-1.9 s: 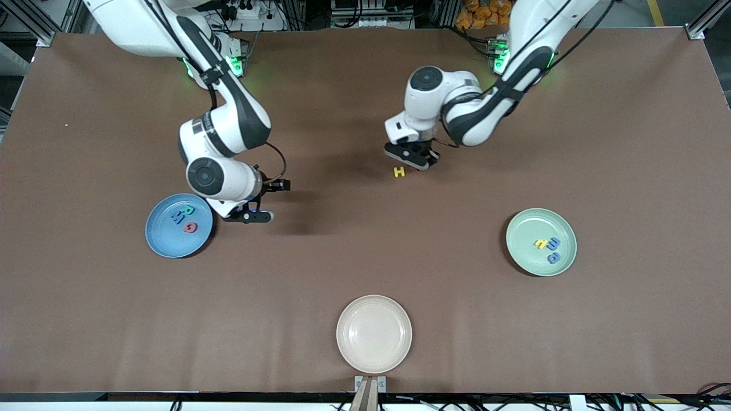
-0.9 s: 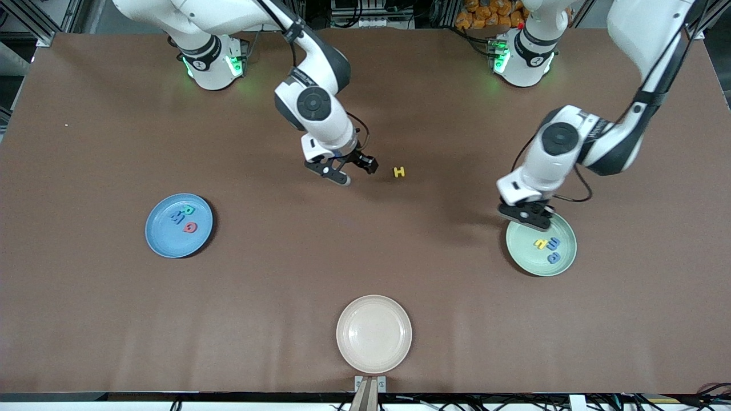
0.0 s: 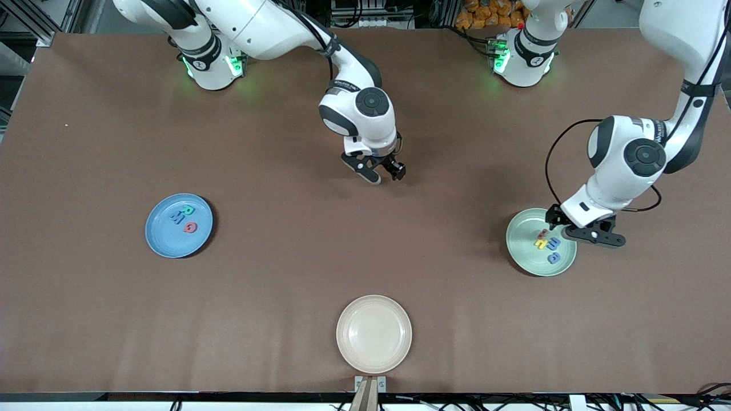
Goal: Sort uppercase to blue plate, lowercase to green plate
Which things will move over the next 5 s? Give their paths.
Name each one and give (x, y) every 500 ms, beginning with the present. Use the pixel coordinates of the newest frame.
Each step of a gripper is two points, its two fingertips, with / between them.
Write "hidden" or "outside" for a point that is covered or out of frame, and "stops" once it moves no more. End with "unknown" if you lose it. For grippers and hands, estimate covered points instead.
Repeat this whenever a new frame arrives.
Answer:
robot's left gripper: (553, 229)/(583, 235) (577, 233)/(616, 238) (601, 191)/(647, 193) (602, 158)/(654, 162) (610, 152)/(664, 155) stops
robot's right gripper: (375, 164)/(394, 178) (383, 165)/(402, 179) (384, 166)/(402, 180) (386, 167)/(404, 181) (387, 168)/(404, 181) (389, 169)/(403, 181) (389, 169)/(403, 180) stops

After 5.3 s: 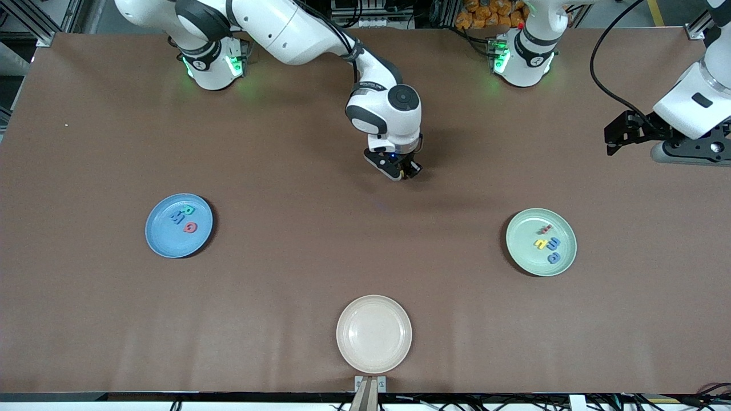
yellow letter H: (401, 172) (401, 174) hidden hidden hidden hidden (225, 217) (196, 215) stops
robot's right gripper: (395, 169)/(405, 177) (391, 172)/(401, 179) (383, 176)/(394, 183) (360, 186)/(372, 191) (322, 192)/(336, 195) (277, 205)/(291, 205) (216, 212)/(231, 211) (175, 216)/(190, 213) (174, 218)/(188, 215) (159, 212)/(187, 207) (112, 192)/(150, 187)

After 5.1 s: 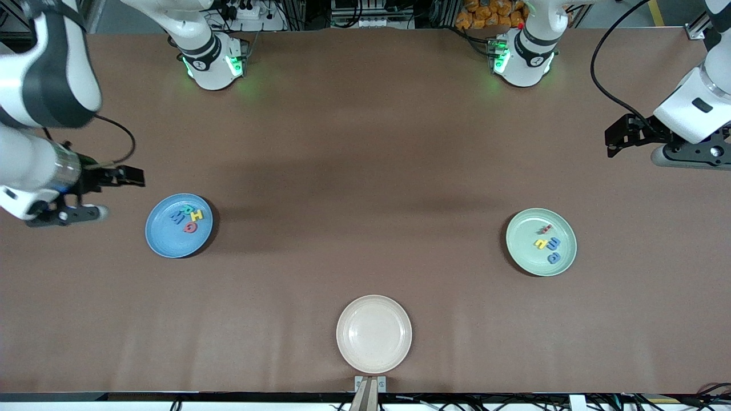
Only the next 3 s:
robot's right gripper: (103, 188)/(142, 183) (59, 158)/(106, 155) (62, 166)/(108, 163) (62, 170)/(108, 167) (58, 174)/(105, 170) (49, 171)/(95, 169) (51, 171)/(97, 169)

